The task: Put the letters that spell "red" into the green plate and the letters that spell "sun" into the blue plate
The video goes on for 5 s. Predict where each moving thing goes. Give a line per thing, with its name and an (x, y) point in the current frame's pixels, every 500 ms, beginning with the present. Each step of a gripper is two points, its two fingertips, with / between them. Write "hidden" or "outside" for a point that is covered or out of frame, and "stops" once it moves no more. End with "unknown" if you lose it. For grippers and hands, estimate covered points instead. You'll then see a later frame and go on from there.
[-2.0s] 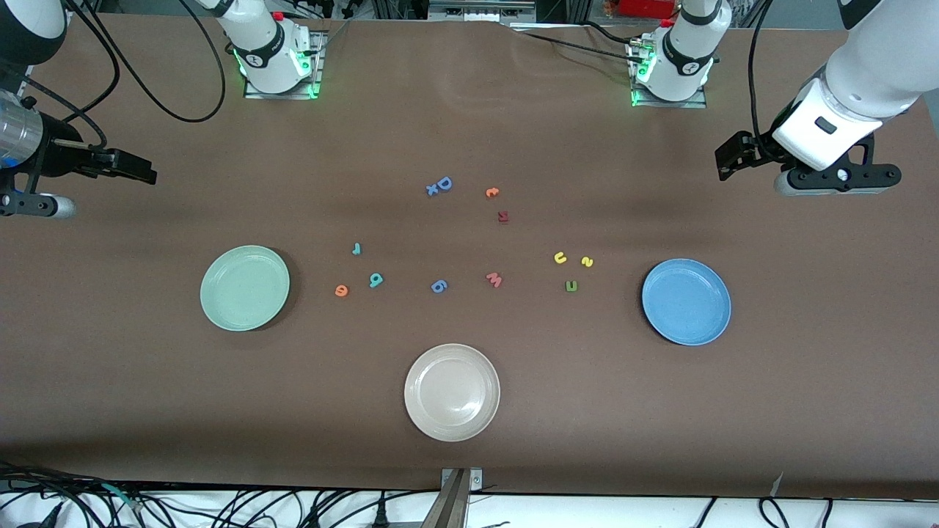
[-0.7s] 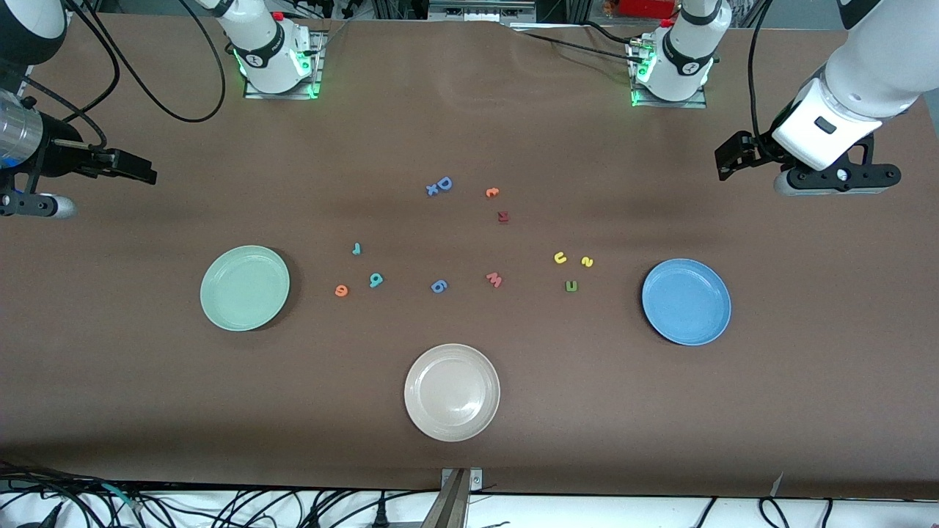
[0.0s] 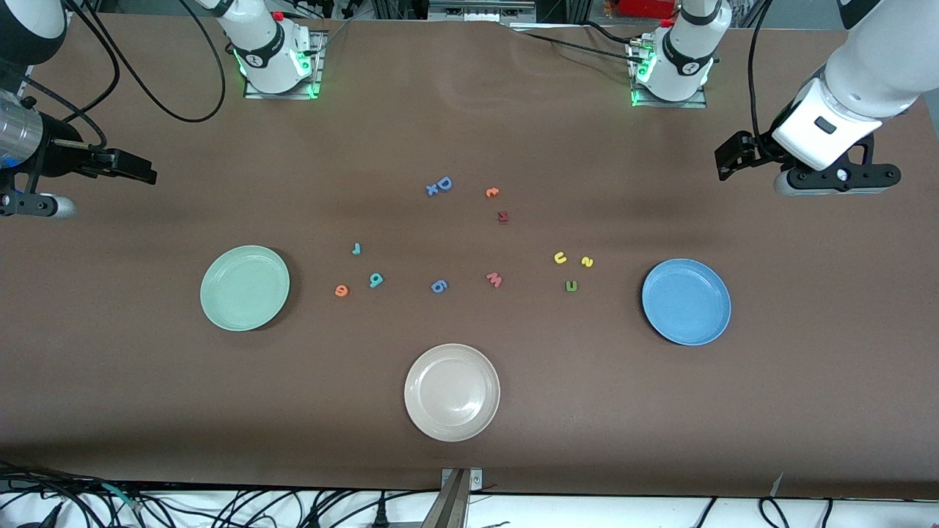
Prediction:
robot's left gripper: (722, 174)/(779, 173) (722, 174)/(779, 173) (721, 174)/(778, 173) (721, 174)/(778, 173) (720, 174)/(778, 173) (720, 172)/(778, 171) (720, 172)/(777, 171) (720, 172)/(777, 171) (720, 172)/(777, 171) (710, 171)/(767, 171) (648, 218)/(700, 223)
robot's right gripper: (100, 173)/(152, 179) (100, 173)/(152, 179) (100, 173)/(152, 179) (100, 173)/(152, 179) (100, 173)/(152, 179) (100, 173)/(152, 179) (100, 173)/(152, 179) (100, 173)/(152, 179) (100, 173)/(152, 179) (107, 178)/(159, 183) (171, 225)/(220, 227)

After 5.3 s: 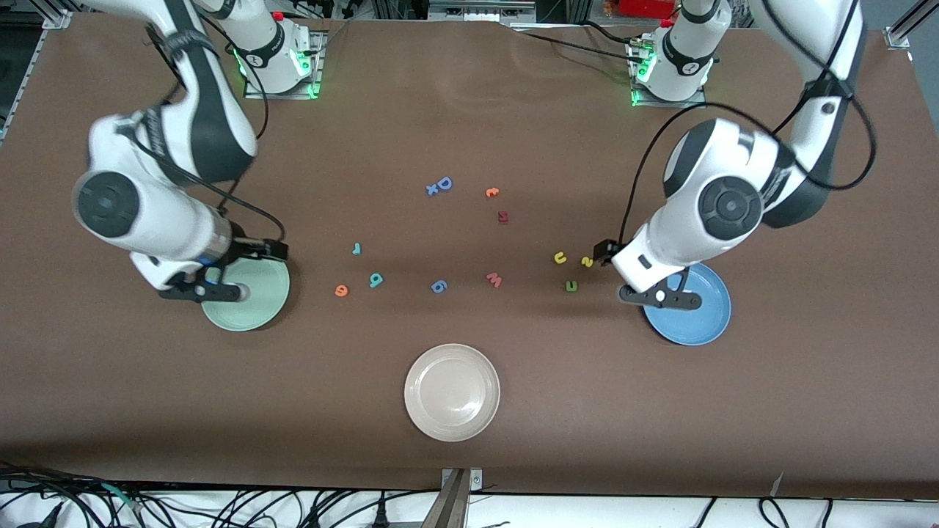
orange letter e: (340, 290) hidden hidden hidden hidden (340, 290) hidden hidden (249, 283) hidden hidden
robot's left gripper: (603, 261)/(649, 267) (574, 295)/(614, 297) (550, 284)/(587, 286) (551, 283)/(586, 286) (563, 286)/(574, 286) (570, 281)/(580, 281) (610, 288)/(622, 289) (672, 297)/(683, 300) (680, 290)/(691, 293) (670, 288)/(703, 298) (669, 281)/(710, 295)
robot's right gripper: (235, 255)/(281, 258) (304, 286)/(343, 296) (324, 290)/(358, 304) (327, 283)/(358, 297) (334, 287)/(351, 295) (338, 289)/(348, 293) (310, 286)/(320, 291) (257, 278)/(268, 282) (236, 275)/(261, 283) (265, 269)/(299, 284) (326, 262)/(358, 278)

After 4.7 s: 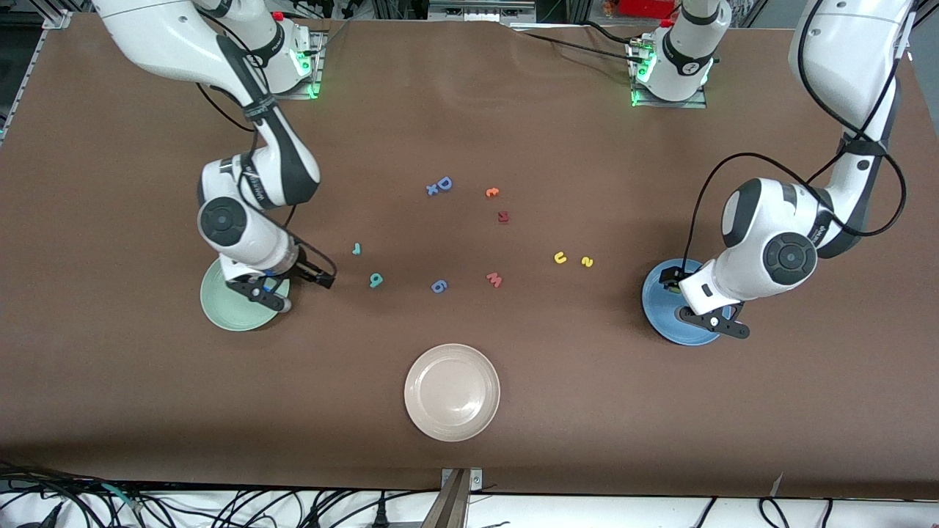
teal letter r: (357, 249) hidden hidden hidden hidden hidden hidden hidden (257, 268) stops
robot's left gripper: (667, 285)/(707, 297) (666, 279)/(708, 293) (625, 267)/(667, 279) (575, 259)/(614, 268) (570, 254)/(606, 262) (573, 254)/(609, 264) (567, 253)/(601, 262) (576, 255)/(602, 263) (584, 260)/(595, 263) (616, 269)/(627, 272) (670, 298)/(681, 304)
robot's right gripper: (292, 266)/(325, 283) (337, 261)/(368, 277) (344, 247)/(373, 261) (349, 246)/(367, 255) (350, 249)/(361, 253) (348, 251)/(354, 253) (291, 256)/(297, 258) (237, 262)/(253, 266) (262, 259)/(298, 273) (316, 278)/(349, 297) (355, 278)/(385, 298)

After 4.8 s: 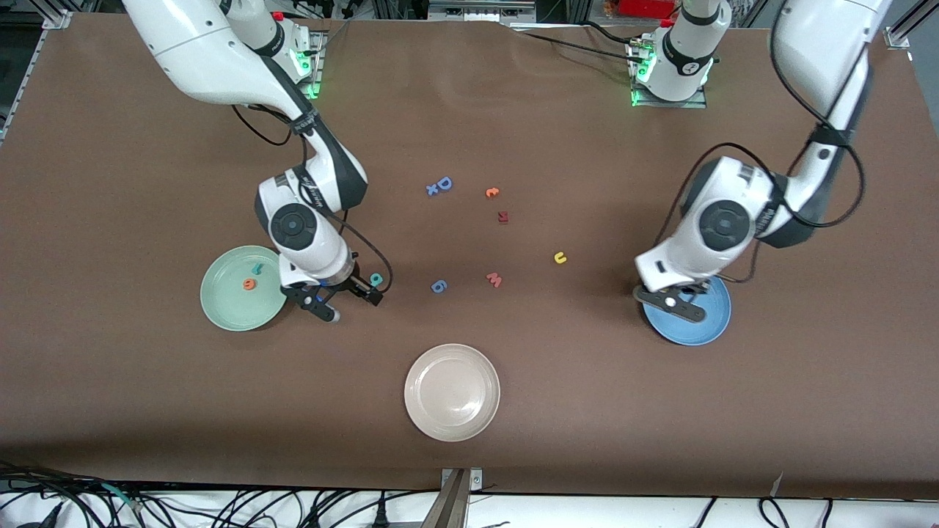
robot's left gripper: (656, 283)/(668, 288) (659, 301)/(672, 308) (645, 292)/(682, 311) (584, 263)/(622, 279) (551, 248)/(587, 261) (543, 246)/(578, 259) (545, 248)/(577, 260) (549, 252)/(569, 260) (556, 257)/(568, 262) (576, 264)/(588, 268) (662, 284)/(675, 290)
robot's right gripper: (341, 280)/(372, 300) (358, 277)/(387, 297) (363, 280)/(384, 295) (366, 282)/(381, 293) (368, 283)/(381, 292) (370, 283)/(381, 291) (372, 283)/(380, 288) (372, 283)/(380, 288) (367, 278)/(375, 283) (319, 275)/(328, 280) (246, 276)/(257, 280)

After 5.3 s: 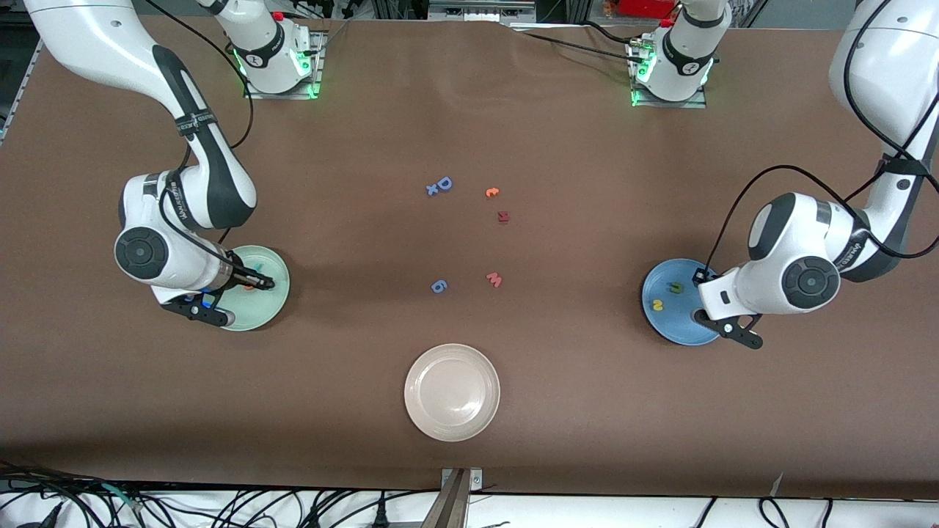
robot's left gripper: (703, 288)/(716, 294) (696, 287)/(708, 293) (703, 298)/(719, 306) (699, 287)/(741, 306) (726, 247)/(777, 264) (771, 213)/(829, 225) (735, 193)/(794, 209) (747, 180)/(806, 195) (760, 185)/(820, 197) stops
robot's right gripper: (240, 273)/(264, 282) (217, 272)/(255, 284) (186, 276)/(227, 285) (163, 259)/(207, 269) (155, 226)/(202, 236) (147, 196)/(197, 206) (133, 176)/(185, 184) (94, 168)/(147, 176) (89, 165)/(142, 173) (99, 169)/(152, 176) (97, 169)/(149, 176)

